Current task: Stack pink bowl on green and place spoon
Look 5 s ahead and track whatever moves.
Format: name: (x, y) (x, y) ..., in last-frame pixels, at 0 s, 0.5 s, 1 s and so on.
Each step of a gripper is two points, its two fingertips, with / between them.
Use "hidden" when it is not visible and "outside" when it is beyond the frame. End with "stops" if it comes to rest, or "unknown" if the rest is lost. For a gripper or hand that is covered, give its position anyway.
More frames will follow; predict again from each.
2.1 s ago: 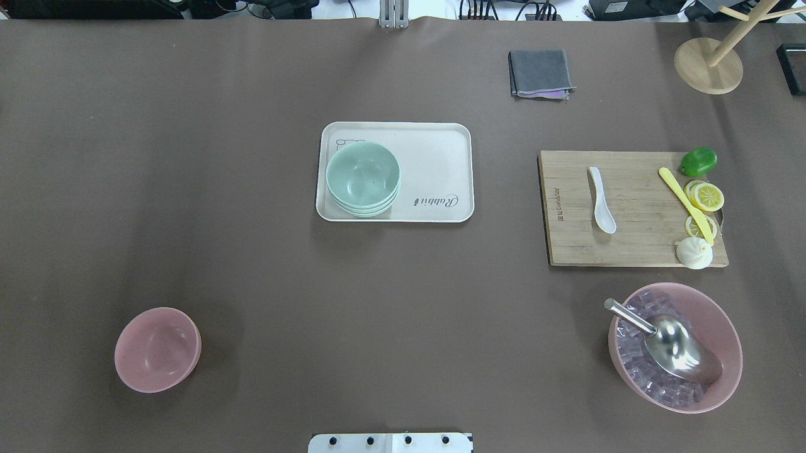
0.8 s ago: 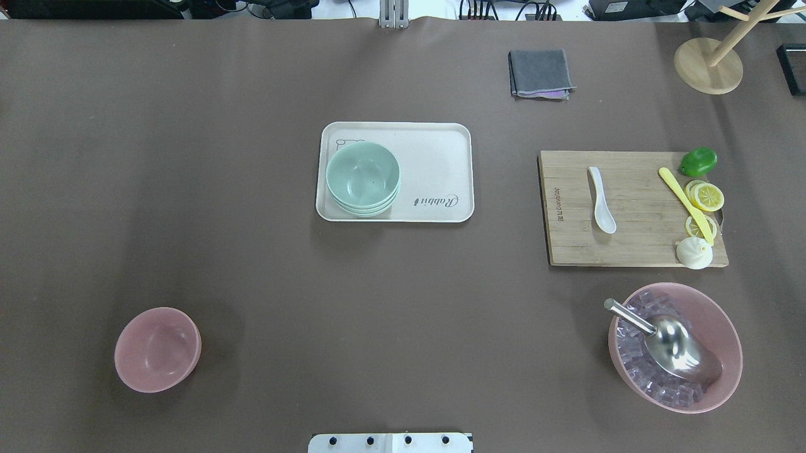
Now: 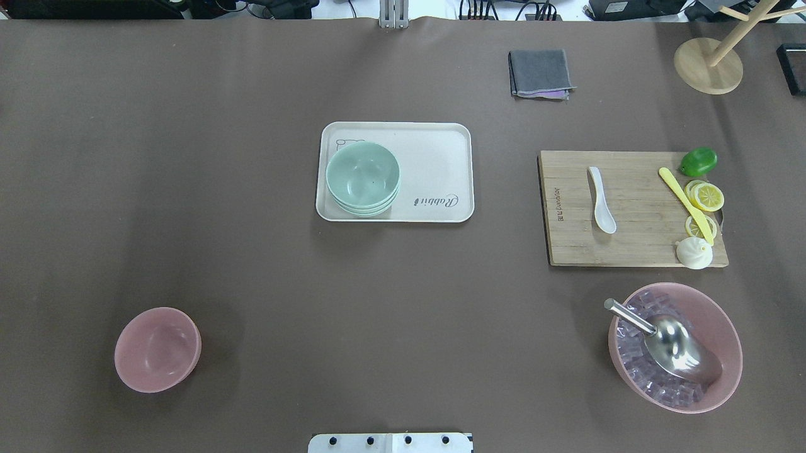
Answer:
robot's left gripper: outside outside outside outside outside outside (41, 204)/(91, 197) (74, 294)/(125, 285) (72, 336)/(122, 329) (93, 341)/(140, 335) (118, 346)/(146, 343)

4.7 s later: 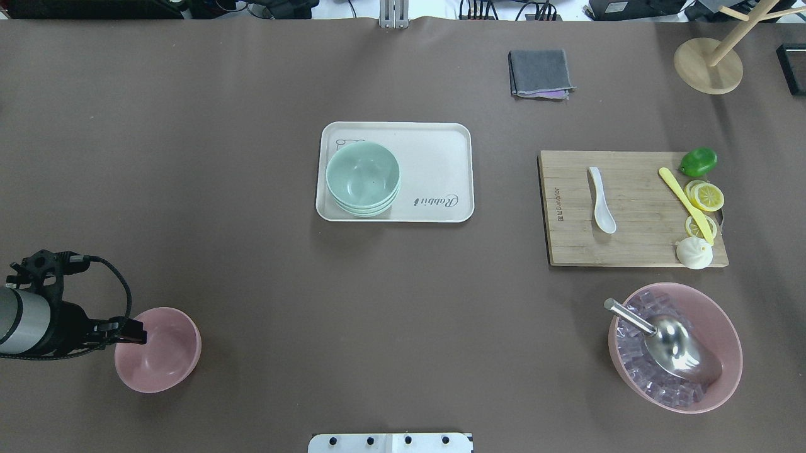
small pink bowl: (157, 350) (160, 349) (165, 342) (175, 300) (211, 246) (258, 200) (270, 190) (270, 190) (270, 190) (270, 189) (275, 187)
robot's left gripper: (104, 342)/(145, 337) (125, 348)/(144, 346) (132, 347)/(133, 347) (130, 331)/(131, 330) (182, 254)/(183, 253) (231, 212)/(233, 211) (236, 206)/(237, 206) stops
robot's right gripper: outside outside outside outside (723, 126)/(771, 126) (608, 140)/(654, 142) (588, 165)/(632, 168) (582, 182)/(626, 184) (588, 189)/(613, 190) (589, 192)/(610, 192) (594, 191)/(601, 191)

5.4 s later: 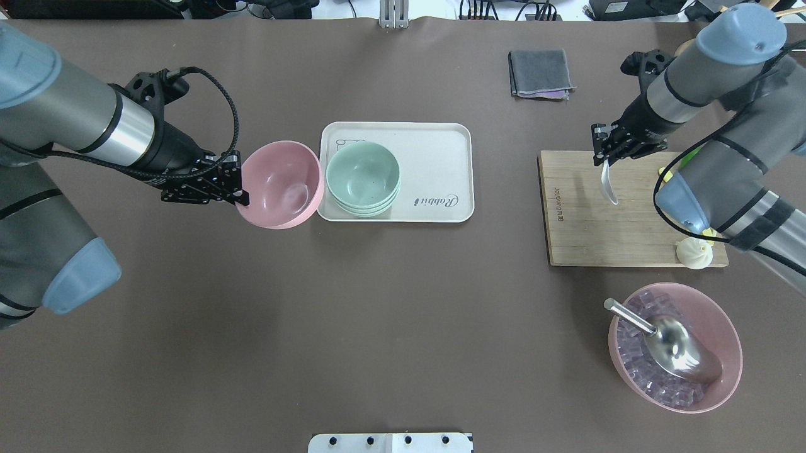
small pink bowl: (280, 185) (306, 171) (332, 158) (349, 154) (356, 161) (362, 167) stops
white soup spoon: (607, 180) (600, 165) (594, 151) (589, 143) (586, 142) (584, 141) (584, 141) (562, 139) (488, 132) (412, 137) (367, 156)
robot's left gripper: (245, 201)/(247, 200) (285, 172)/(287, 171) (304, 161)/(306, 160) (322, 171)/(323, 170) (328, 178)/(330, 177) (331, 178)/(332, 178) (324, 178)/(336, 174) (307, 173)/(347, 160) (228, 122)/(270, 103) (91, 129)/(131, 122) (28, 152)/(69, 150)
robot's right gripper: (596, 164)/(603, 164) (593, 136)/(601, 138) (584, 127)/(592, 128) (577, 120)/(584, 121) (574, 119)/(581, 121) (573, 119)/(581, 120) (573, 119)/(581, 121) (567, 114)/(575, 116) (504, 89)/(512, 93) (408, 116)/(416, 119) (365, 135)/(372, 138)

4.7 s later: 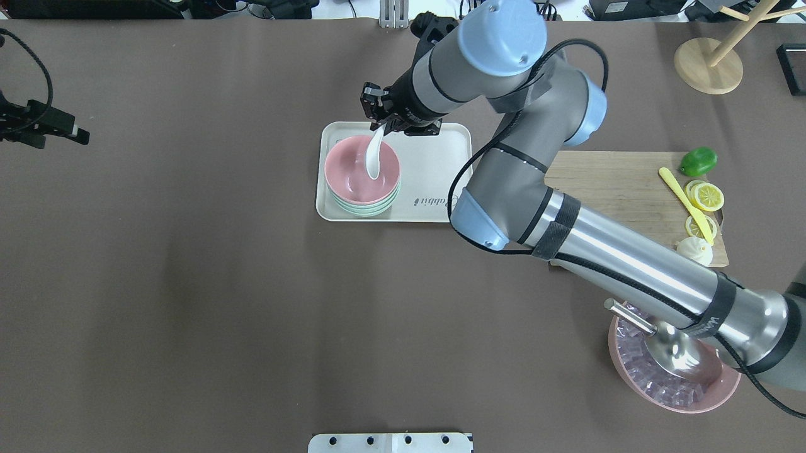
white soup spoon: (374, 151) (360, 161) stops
robot's left gripper: (47, 142)/(88, 138) (23, 155)/(65, 153) (23, 155)/(64, 153) outside/(23, 123) outside outside outside outside outside outside outside
robot's right gripper: (378, 126)/(386, 129) (361, 137)/(369, 140) (352, 134)/(376, 144) (397, 107)/(445, 120) (608, 99)/(663, 94) (801, 135)/outside outside outside outside outside outside

